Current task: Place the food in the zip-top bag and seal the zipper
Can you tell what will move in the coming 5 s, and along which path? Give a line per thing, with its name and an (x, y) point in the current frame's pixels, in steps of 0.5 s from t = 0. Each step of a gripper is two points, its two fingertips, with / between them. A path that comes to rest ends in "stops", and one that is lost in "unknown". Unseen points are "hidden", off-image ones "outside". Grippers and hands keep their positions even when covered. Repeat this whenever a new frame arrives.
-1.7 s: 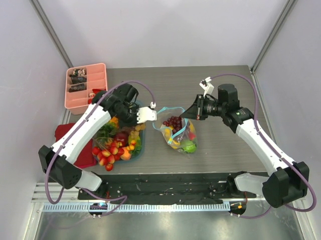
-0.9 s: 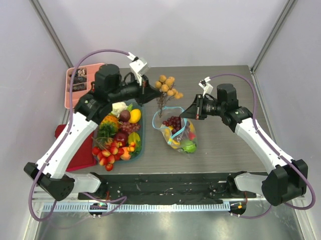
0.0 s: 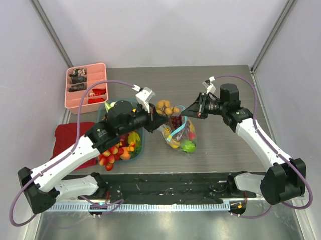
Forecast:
clear zip-top bag with blue zipper: (178, 130) (179, 130) (181, 130) (182, 133) (181, 134) (181, 134) (177, 138) (174, 138) stops
tan longan bunch: (168, 112) (172, 116) (175, 120) (174, 123) (175, 126) (174, 127) (170, 132) hidden (166, 134) (166, 131) (167, 130)
robot's left gripper: (167, 119)/(167, 119) (180, 130)/(180, 130) (165, 123)/(166, 124) (159, 121)/(166, 130) (163, 133)/(161, 143) (169, 132)/(166, 142) (171, 131)/(171, 132) (164, 143)/(164, 144) (176, 131)/(176, 132) (164, 120)/(163, 136) (159, 135)/(156, 144)
robot's right gripper: (182, 113)/(182, 113) (183, 116)/(183, 116) (185, 118)/(185, 118) (184, 119)/(184, 119) (183, 119)/(183, 119) (183, 120)/(183, 120) (182, 120)/(182, 120) (174, 122)/(174, 122) (175, 123)/(175, 123) stops

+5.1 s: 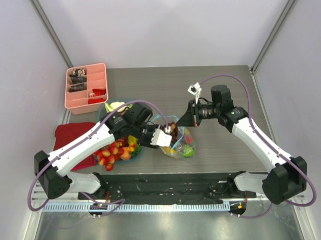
clear zip-top bag with blue zipper: (175, 137) (168, 143) (167, 146) stops
tan longan bunch: (167, 130) (159, 136) hidden (159, 140) (159, 140) (159, 140) (159, 140) (159, 140) (159, 140) (158, 140) hidden
round dark red fruit: hidden hidden hidden (125, 116) (125, 116) (124, 116) (123, 112) (140, 93) (170, 127) (171, 140) hidden
robot's left gripper: (158, 137)/(155, 145) (161, 134)/(161, 134) (158, 149)/(158, 149) (137, 102)/(144, 116) (121, 107)/(132, 114) (117, 111)/(130, 115) (120, 114)/(129, 116) (134, 91)/(144, 96) (166, 124)/(172, 131) (165, 128)/(172, 144) (168, 144)/(167, 156)
robot's right gripper: (176, 124)/(176, 124) (176, 123)/(176, 123) (171, 127)/(171, 127) (173, 129)/(174, 129) (173, 127)/(173, 127) (173, 128)/(173, 128) (173, 128)/(173, 128) (173, 128)/(173, 128) (173, 128)/(173, 128) (172, 128)/(172, 128) (167, 126)/(167, 126)

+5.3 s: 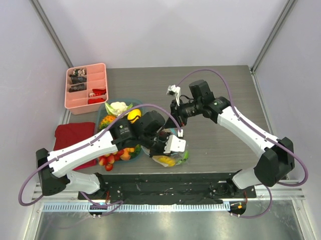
robot's left gripper: (171, 155)/(170, 155) (176, 149)/(176, 149) (182, 138)/(182, 138) (182, 139)/(182, 140) (182, 139)/(182, 139) (181, 134)/(183, 141) (188, 123)/(190, 136) (191, 134)/(191, 135) (181, 136)/(181, 136) (162, 135)/(162, 135) (144, 134)/(144, 135)
robot's right gripper: (164, 127)/(165, 125) (195, 115)/(203, 104) (199, 148)/(204, 134) (192, 146)/(194, 134) (188, 139)/(189, 136) (189, 137)/(189, 137) (190, 137)/(190, 137) (191, 136)/(191, 136) (191, 137)/(191, 136) (191, 136)/(192, 136) (193, 135)/(193, 135)

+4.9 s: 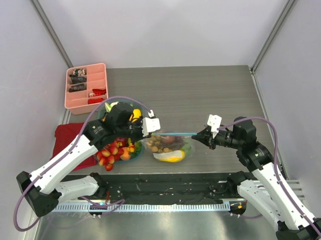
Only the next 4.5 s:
clear zip-top bag with blue zipper: (169, 145) (168, 146) (168, 146) (170, 147) (173, 147) (189, 141) (219, 127) (196, 121) (190, 123) (189, 123)
tan longan bunch: (157, 145) (158, 146) (160, 149) (165, 154) (169, 154) (185, 148) (213, 136) (191, 133) (184, 134) (182, 134)
round dark red fruit: (169, 139) (169, 139) (171, 141) (172, 143) (176, 143) (193, 133) (222, 121) (187, 119) (179, 122) (177, 122)
robot's left gripper: (150, 134)/(150, 135) (137, 136)/(137, 137) (137, 139)/(138, 144) (158, 128)/(162, 143) (174, 141)/(174, 142) (196, 124)/(197, 124) (212, 121)/(213, 121) (178, 117)/(178, 117) (153, 112)/(168, 109) (103, 97)/(121, 100)
robot's right gripper: (193, 135)/(193, 135) (194, 134)/(194, 134) (194, 132)/(194, 131) (193, 131)/(193, 131) (194, 131)/(194, 130) (201, 125)/(216, 109) (209, 118)/(226, 102) (201, 118)/(217, 104) (202, 117)/(219, 106) (203, 123)/(220, 117)

